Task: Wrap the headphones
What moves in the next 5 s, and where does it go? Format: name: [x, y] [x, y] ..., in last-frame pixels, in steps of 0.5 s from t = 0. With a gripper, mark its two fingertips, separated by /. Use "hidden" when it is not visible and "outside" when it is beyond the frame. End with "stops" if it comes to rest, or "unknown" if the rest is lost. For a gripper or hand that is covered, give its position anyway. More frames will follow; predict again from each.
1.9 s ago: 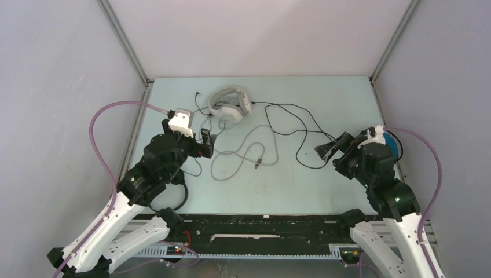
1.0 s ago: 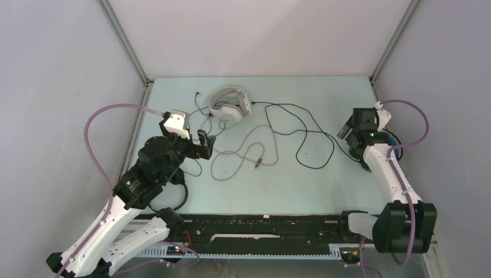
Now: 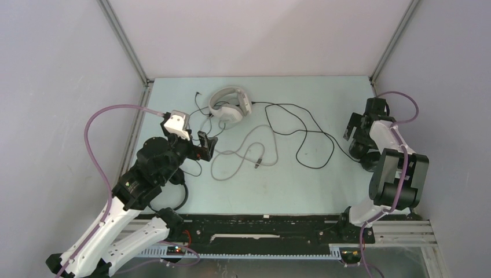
black and blue headphones: [377, 151] [376, 145] [378, 95] [324, 96] [287, 119] [276, 121] [273, 121] [272, 122] [270, 122] [257, 120] [248, 124]
black headphone cable: [301, 132] [301, 132] [300, 133] [289, 138] [281, 141] [278, 141] [278, 141] [278, 141] [278, 142] [280, 144] [282, 148]
robot's left gripper: [193, 131]/[217, 137] [193, 131]/[217, 137] [193, 130]/[216, 136] [195, 130]/[218, 136] [197, 96]/[223, 105] [239, 99]/[262, 116] [243, 90]/[263, 107] [248, 96]/[257, 105] [247, 99]/[247, 99] [228, 96]/[228, 96] [210, 101]/[210, 101]
robot's right gripper: [350, 140]/[370, 147] [353, 138]/[362, 141] [353, 98]/[364, 99] [302, 118]/[310, 112] [279, 156]/[283, 146] [268, 153]/[272, 144] [265, 154]/[269, 144] [266, 155]/[269, 146] [264, 158]/[269, 145] [263, 163]/[275, 142] [277, 157]/[292, 137]

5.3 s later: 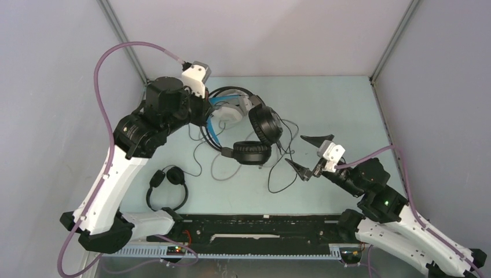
black and blue headphones: [242, 126] [245, 126] [249, 126] [253, 139] [257, 152] [257, 155] [256, 162] [255, 170] [254, 184] [252, 193] [248, 171]
black headphone cable: [282, 150] [283, 161] [284, 171] [285, 172] [284, 167] [283, 166] [282, 163] [282, 160] [282, 159] [283, 158] [283, 162]
robot's left gripper: [213, 107]/[213, 107] [219, 103]/[219, 103] [227, 97]/[227, 97] [242, 122]/[242, 122] [249, 131]/[249, 131] [253, 127]/[253, 127] [254, 131]/[254, 131] [260, 150]/[260, 150] [254, 175]/[254, 175] [238, 159]/[238, 159] [227, 139]/[227, 139]
robot's right gripper: [284, 157]/[298, 137] [273, 165]/[280, 148] [276, 165]/[279, 159] [280, 153]/[280, 153] [277, 154]/[278, 153] [268, 163]/[269, 160] [270, 158]/[270, 158] [269, 152]/[269, 152] [271, 146]/[271, 146] [275, 154]/[275, 154] [274, 160]/[274, 160]

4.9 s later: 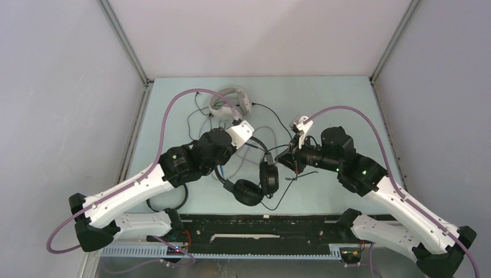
black and blue headphones: [248, 172] [246, 167] [248, 158] [248, 144] [248, 130] [249, 119] [248, 112] [247, 106] [250, 109] stops
black headphone cable: [282, 160] [285, 172] [270, 171] [250, 164] [242, 160] [241, 156] [246, 151] [253, 147] [254, 147] [256, 148] [259, 150]
robot's left gripper: [228, 142]/[228, 142] [223, 138]/[223, 138] [223, 138]/[223, 138] [217, 135]/[217, 135] [218, 129]/[218, 129] [219, 119]/[219, 119] [218, 109]/[218, 109] [216, 104]/[216, 104] [217, 105]/[217, 105] [224, 110]/[224, 110] [224, 110]/[224, 110]
robot's right gripper: [275, 158]/[275, 158] [261, 162]/[261, 161] [242, 161]/[243, 159] [237, 164]/[238, 161] [235, 169]/[237, 165] [234, 177]/[237, 171] [226, 179]/[236, 166] [226, 172]/[238, 161] [230, 170]/[246, 156] [228, 158]/[240, 147] [241, 154]/[241, 153]

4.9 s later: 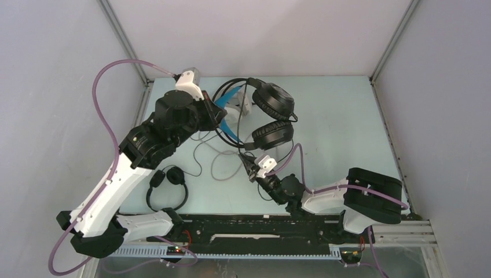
black and blue headphones: [253, 114] [246, 107] [245, 110] [240, 107] [247, 125] [245, 149] [238, 167] [232, 175] [231, 168] [233, 165] [235, 157]
robot's left gripper: [225, 111]/[225, 111] [218, 107]/[218, 107] [216, 107]/[216, 107] [210, 105]/[210, 105] [222, 117]/[222, 117] [222, 134]/[222, 134] [223, 138]/[223, 138] [222, 137]/[222, 137] [221, 132]/[221, 132] [222, 129]/[222, 129] [213, 127]/[213, 127]
robot's right gripper: [239, 153]/[239, 153] [252, 155]/[252, 155] [260, 152]/[261, 152] [261, 153]/[261, 153] [264, 149]/[266, 148] [276, 143]/[278, 142] [274, 144]/[274, 144] [271, 158]/[271, 158] [267, 161]/[267, 161] [266, 161]/[266, 161] [253, 167]/[254, 164]

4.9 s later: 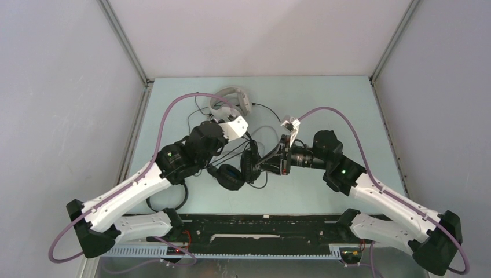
black and blue headphones: [235, 157] [236, 150] [239, 132] [235, 119] [231, 111] [227, 104] [228, 107] [228, 109] [225, 106] [223, 103] [221, 103]
black headphone cable: [255, 150] [252, 143] [250, 136] [246, 132] [241, 132] [237, 131] [239, 131] [240, 131] [235, 130] stops
robot's left gripper: [213, 128]/[213, 128] [210, 126]/[210, 126] [203, 116]/[203, 116] [194, 112]/[194, 112] [198, 110]/[198, 110] [199, 110]/[199, 110] [202, 113]/[202, 113] [202, 115]/[202, 115] [199, 110]/[199, 110] [195, 107]/[195, 107] [189, 102]/[189, 102]
robot's right gripper: [255, 165]/[256, 163] [240, 168]/[242, 163] [235, 173]/[238, 167] [228, 175]/[228, 175] [223, 181]/[223, 181] [233, 178]/[233, 178] [245, 170]/[245, 170] [251, 163]/[251, 163] [240, 170]/[242, 166] [234, 176]/[237, 170] [243, 167]/[243, 167]

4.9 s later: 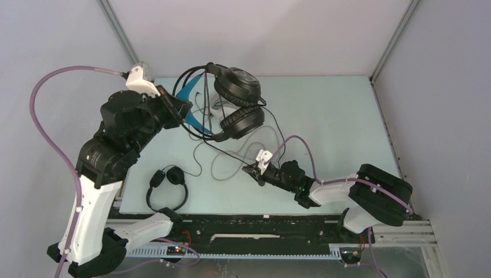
black and blue headphones: [220, 102] [224, 107] [227, 112] [236, 134] [243, 165] [243, 165] [242, 165] [242, 164] [244, 161] [247, 153] [245, 144]
black headphone cable: [232, 127] [235, 130] [237, 132] [246, 137] [254, 147] [254, 148] [254, 148] [254, 149] [251, 146] [250, 140] [247, 134]
robot's left gripper: [190, 103]/[190, 103] [187, 101]/[187, 101] [187, 101]/[187, 101] [213, 118]/[213, 118] [226, 137]/[226, 137] [231, 143]/[231, 143] [226, 136]/[226, 136] [225, 129]/[225, 129] [221, 127]/[221, 127] [220, 127]/[220, 127] [208, 120]/[208, 120]
robot's right gripper: [243, 167]/[243, 167] [248, 170]/[248, 170] [253, 168]/[253, 168] [264, 153]/[264, 153] [276, 142]/[276, 142] [276, 153]/[276, 153] [274, 163]/[274, 163] [270, 161]/[270, 161] [259, 162]/[259, 161] [250, 159]/[251, 158] [244, 159]/[245, 156]

